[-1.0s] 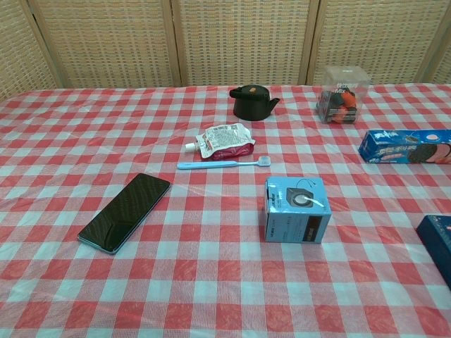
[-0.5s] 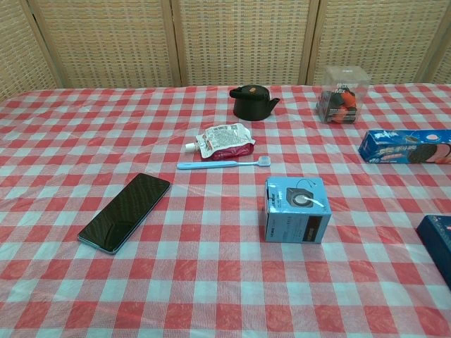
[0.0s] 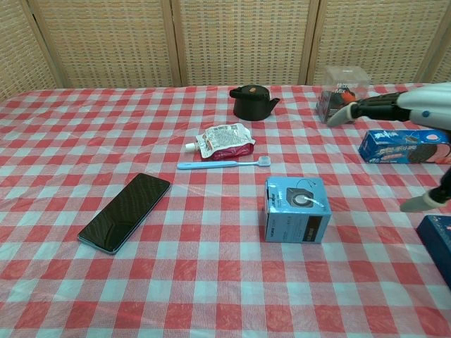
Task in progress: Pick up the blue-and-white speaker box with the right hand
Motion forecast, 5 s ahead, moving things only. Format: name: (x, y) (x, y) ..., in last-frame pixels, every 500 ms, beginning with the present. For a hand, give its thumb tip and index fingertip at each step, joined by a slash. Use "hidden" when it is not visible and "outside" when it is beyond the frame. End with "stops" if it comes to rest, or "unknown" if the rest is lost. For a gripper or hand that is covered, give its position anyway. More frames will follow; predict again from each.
blue speaker box: (296, 209) (296, 209) (294, 207) (285, 196) (292, 254) (284, 229) (285, 227) (285, 226) (277, 211) (270, 198) (282, 220)
right five-fingered robot hand: (402, 208)/(328, 125) (335, 224)/(270, 155) (313, 222)/(268, 173) (297, 200)/(264, 153) (304, 244)/(265, 210) (310, 233)/(264, 170) (303, 212)/(249, 137) (304, 249)/(246, 183) (285, 226)/(248, 179) (272, 200)/(250, 163) (284, 207)/(267, 182)

